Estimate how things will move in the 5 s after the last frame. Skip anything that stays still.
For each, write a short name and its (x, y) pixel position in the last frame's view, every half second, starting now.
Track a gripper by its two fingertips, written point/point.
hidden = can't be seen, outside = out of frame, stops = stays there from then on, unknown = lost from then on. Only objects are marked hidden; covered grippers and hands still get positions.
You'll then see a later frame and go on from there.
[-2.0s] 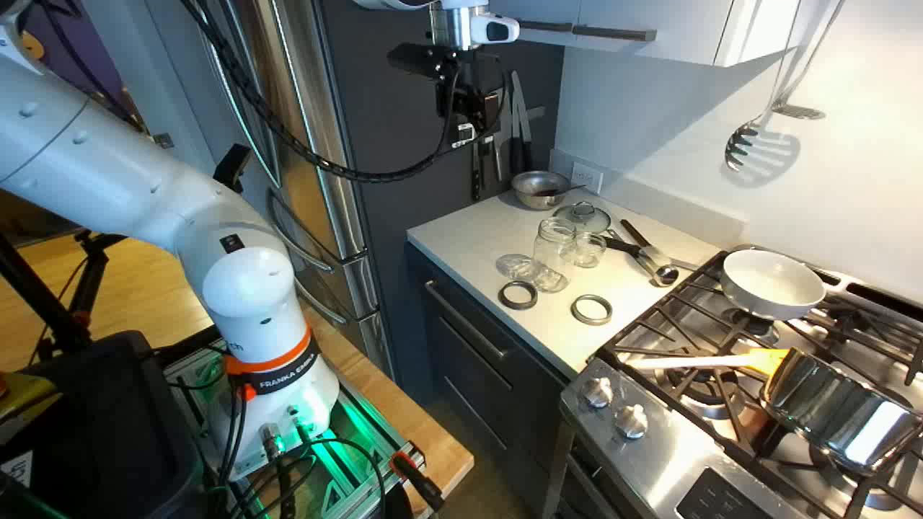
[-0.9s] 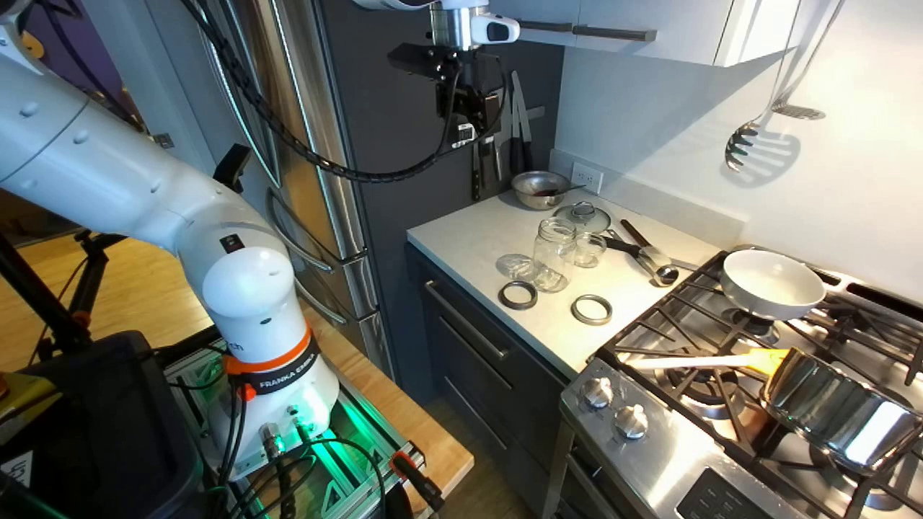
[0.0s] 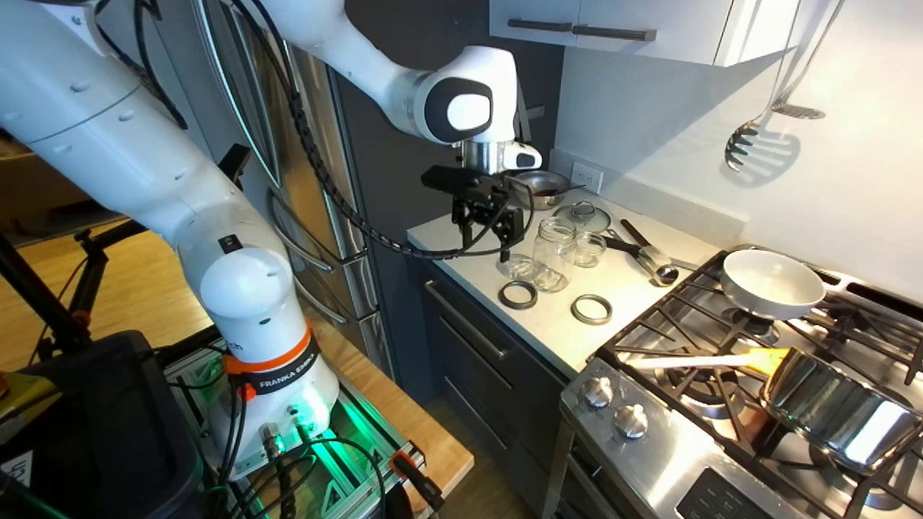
gripper: (505, 259)/(470, 246) (507, 268)/(471, 255) (523, 277)/(486, 266) (530, 295)/(493, 283) (532, 298)/(495, 286) (534, 299)/(501, 284) (539, 304)/(507, 288) (548, 306)/(517, 292) (547, 309)/(520, 296) (544, 310)/(525, 300) (547, 305)/(520, 292)

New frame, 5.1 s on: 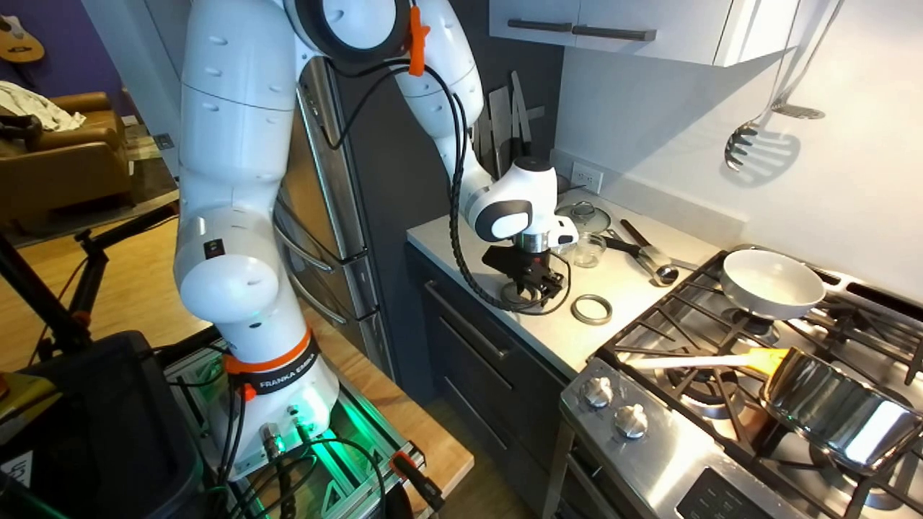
black jar lid ring: (518, 294) (519, 293) (519, 285) (519, 277) (520, 267) (523, 253) (538, 238) (553, 226) stops
gripper: (544, 304)/(521, 293) (536, 301)/(531, 299) (538, 294)/(536, 293) (535, 288)/(532, 287) (542, 272)/(539, 272) (545, 260)/(542, 260) (561, 246)/(558, 246) (577, 227)/(574, 227) stops

